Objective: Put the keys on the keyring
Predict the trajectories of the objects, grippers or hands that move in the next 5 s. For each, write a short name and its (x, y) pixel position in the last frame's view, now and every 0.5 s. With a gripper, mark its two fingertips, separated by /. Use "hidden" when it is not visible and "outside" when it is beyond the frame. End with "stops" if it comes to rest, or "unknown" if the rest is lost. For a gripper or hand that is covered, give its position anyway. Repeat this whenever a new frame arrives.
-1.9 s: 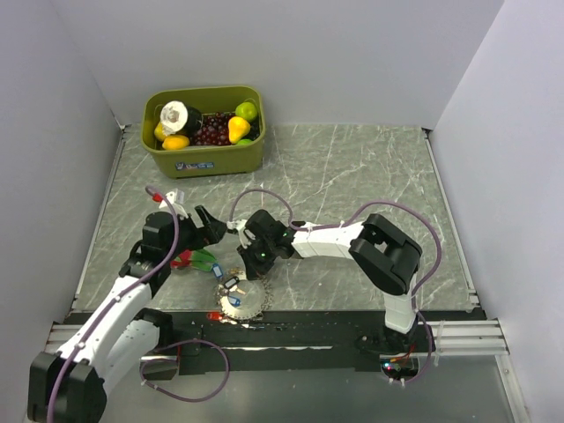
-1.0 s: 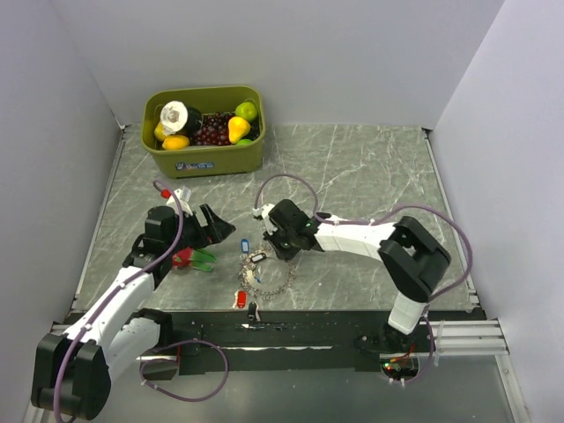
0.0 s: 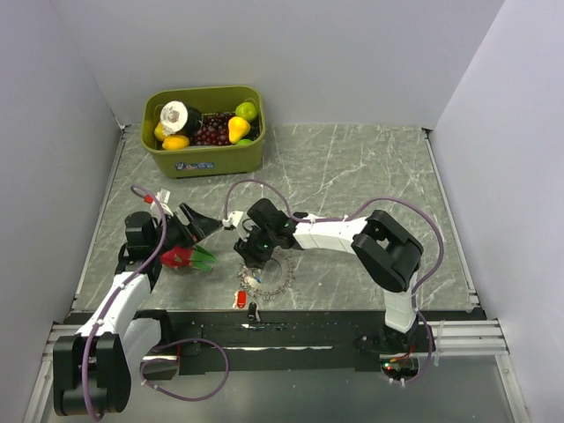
metal keyring disc with tagged keys: (266, 274) (267, 275) (269, 276) (270, 276) (269, 275) (267, 274) (267, 274) (267, 274) (268, 272) (266, 267) (256, 254)
robot's left gripper: (209, 231)/(222, 223) (209, 230)/(222, 222) (209, 230)/(221, 222) (208, 235)/(222, 226) (207, 234)/(222, 226) (207, 234)/(222, 226) (207, 234)/(222, 226) (207, 233)/(222, 225) (207, 232)/(222, 225) (213, 228)/(227, 225) (226, 223)/(236, 229)
robot's right gripper: (247, 267)/(252, 256) (248, 263)/(250, 259) (255, 261)/(255, 261) (257, 255)/(259, 248) (258, 273)/(262, 259) (261, 259)/(261, 259) (260, 264)/(264, 254) (258, 260)/(259, 259) (261, 256)/(261, 256) (263, 251)/(263, 251) (271, 246)/(271, 246)

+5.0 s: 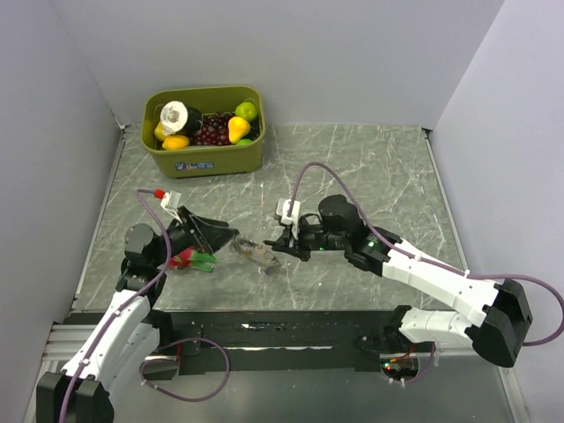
metal keyring disc with tagged keys: (256, 253) (270, 266) (262, 267) (272, 271) (276, 256) (274, 229) (283, 227) (286, 229) (278, 224) (280, 228) (284, 232)
red toy dragon fruit: (186, 257) (186, 257) (186, 257) (186, 257) (186, 257) (182, 255) (174, 250) stops
robot's left gripper: (227, 224)/(237, 230) (247, 229)/(254, 239) (249, 230)/(256, 236) (255, 235)/(261, 245) (253, 229)/(261, 239) (265, 235)/(272, 245) (274, 231)/(287, 245) (269, 222)/(285, 235) (271, 220)/(286, 232) (270, 219)/(283, 234) (272, 240)/(277, 253)
robot's right gripper: (272, 246)/(272, 246) (274, 249)/(274, 249) (274, 251)/(274, 251) (276, 255)/(276, 255) (278, 238)/(278, 238) (286, 217)/(286, 217) (287, 214)/(287, 214) (286, 218)/(286, 218) stops

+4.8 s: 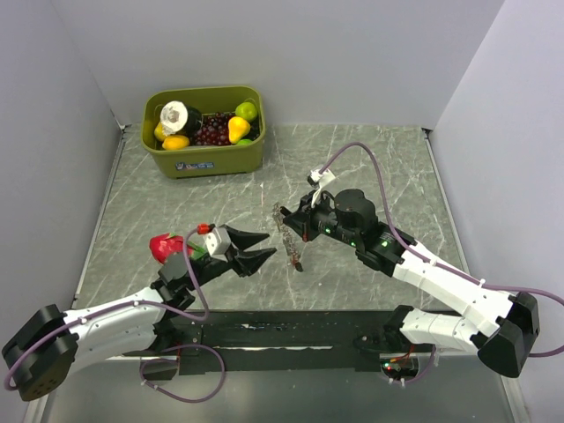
metal keyring disc with tagged keys: (286, 234) (279, 228) (276, 233) (271, 232) (272, 230) (275, 229) (278, 232) (271, 226) (267, 220) (269, 221) (273, 227)
robot's left gripper: (269, 235)/(276, 248) (274, 240)/(280, 253) (274, 233)/(280, 244) (274, 222)/(282, 233) (274, 223)/(280, 234) (283, 232)/(289, 243) (274, 223)/(282, 234) (270, 216)/(278, 226) (268, 214)/(276, 223) stops

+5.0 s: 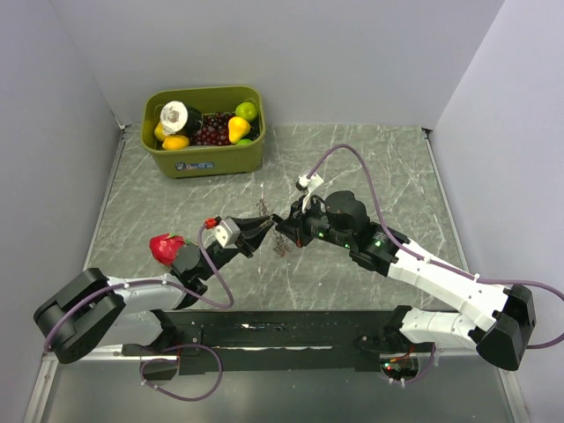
metal keyring disc with tagged keys: (273, 227) (278, 226) (269, 225) (267, 235) (266, 248) (266, 256) (266, 256) (265, 256) (264, 259) stops
robot's left gripper: (269, 216)/(273, 221) (274, 219)/(275, 220) (271, 218)/(271, 218) (270, 223)/(270, 223) (266, 232)/(266, 232) (264, 234)/(264, 234) (261, 241)/(261, 241) (259, 242)/(259, 242) (258, 246)/(258, 246) stops
robot's right gripper: (276, 226)/(276, 226) (276, 226)/(276, 226) (273, 225)/(273, 225) (274, 225)/(274, 225) (280, 228)/(280, 228) (278, 241)/(278, 241) (277, 244)/(277, 244) (273, 259)/(280, 246) (276, 251)/(285, 232) (269, 246)/(271, 236) (265, 242)/(267, 238)

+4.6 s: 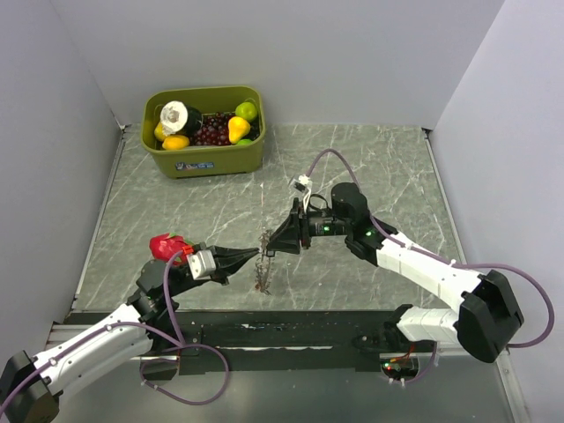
robot's right gripper: (266, 246)/(269, 239) (264, 243)/(265, 241) (263, 244)/(263, 244) (267, 237)/(267, 237) (269, 234)/(269, 234) (270, 243)/(273, 236) (265, 246)/(270, 240) (262, 240)/(267, 234) (260, 239)/(265, 233) stops

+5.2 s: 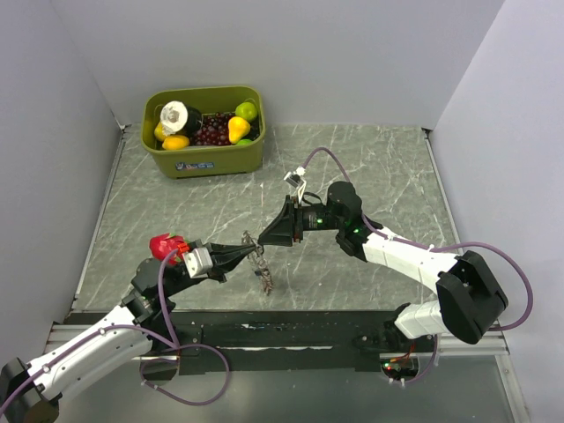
metal keyring disc with tagged keys: (257, 262) (257, 262) (263, 265) (261, 262) (258, 265) (261, 276) stops
robot's left gripper: (255, 245)/(255, 245) (255, 245)/(255, 245) (257, 246)/(257, 246) (256, 246)/(256, 246) (256, 248)/(256, 248) (258, 260)/(258, 260) (256, 262)/(256, 262) stops
robot's right gripper: (258, 240)/(259, 236) (257, 242)/(258, 239) (255, 244)/(256, 243) (254, 243)/(254, 243) (261, 240)/(261, 240) (265, 245)/(265, 245) (268, 261)/(272, 255) (266, 260)/(271, 255) (263, 259)/(265, 258) (262, 258)/(264, 256) (259, 258)/(262, 254)

